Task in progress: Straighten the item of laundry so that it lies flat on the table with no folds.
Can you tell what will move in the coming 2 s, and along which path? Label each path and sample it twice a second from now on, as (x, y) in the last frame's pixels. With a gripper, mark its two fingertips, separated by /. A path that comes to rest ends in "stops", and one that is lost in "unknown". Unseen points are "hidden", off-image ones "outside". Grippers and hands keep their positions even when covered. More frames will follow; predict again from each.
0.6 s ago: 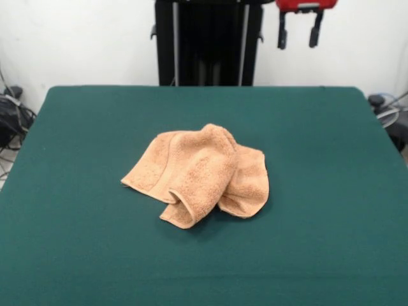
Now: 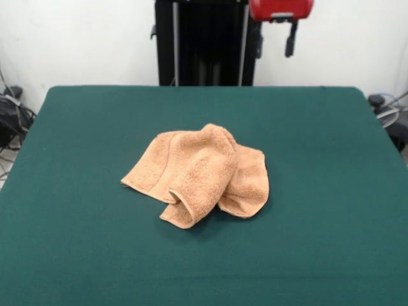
gripper: (288, 55)/(265, 56) (265, 60)/(242, 61) (252, 63)/(230, 65) (249, 74)/(229, 78) (257, 82)/(239, 88)

